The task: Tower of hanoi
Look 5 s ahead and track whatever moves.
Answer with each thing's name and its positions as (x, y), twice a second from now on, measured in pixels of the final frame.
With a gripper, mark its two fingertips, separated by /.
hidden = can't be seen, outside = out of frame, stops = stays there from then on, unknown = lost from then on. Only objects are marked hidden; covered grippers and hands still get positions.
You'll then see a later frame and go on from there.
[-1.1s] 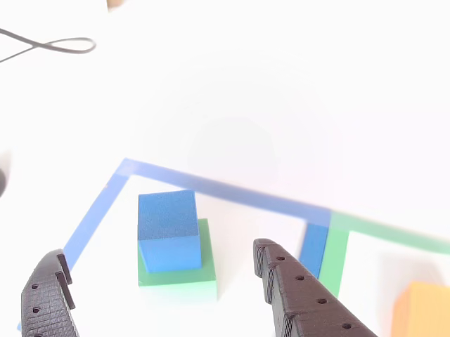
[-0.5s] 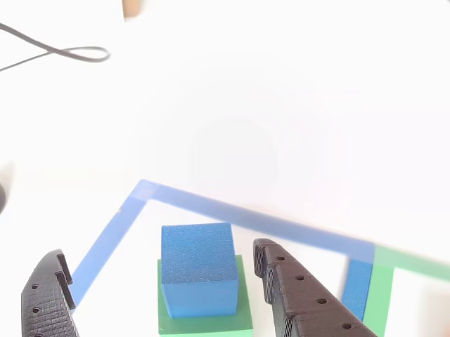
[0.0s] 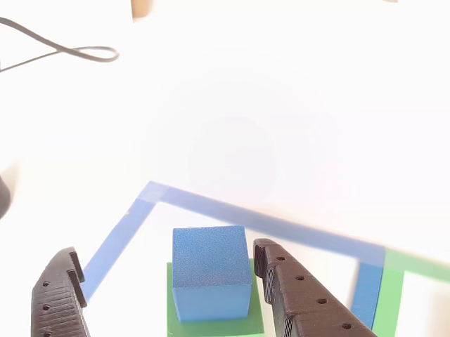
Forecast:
small blue cube: (212, 274) (212, 270) (221, 270) stops
black robot gripper: (72, 249)/(257, 242) (139, 242)/(257, 242) (179, 242)/(259, 242) stops

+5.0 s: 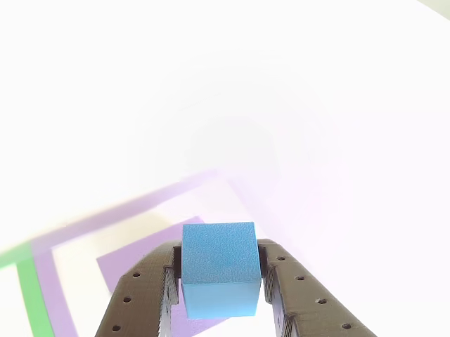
small blue cube: (221, 270) (221, 270) (221, 270) (220, 273) (220, 275) (247, 242) (292, 186) (345, 164) (408, 194) (449, 220) hidden
black robot gripper: (179, 242)/(259, 242) (179, 242)/(259, 242) (179, 242)/(259, 242) (154, 243)/(258, 242) (129, 243)/(257, 242) (140, 243)/(257, 242) (176, 243)/(257, 242) (202, 244)/(257, 242) (215, 245)/(257, 242) (199, 245)/(257, 242) (90, 248)/(257, 242)

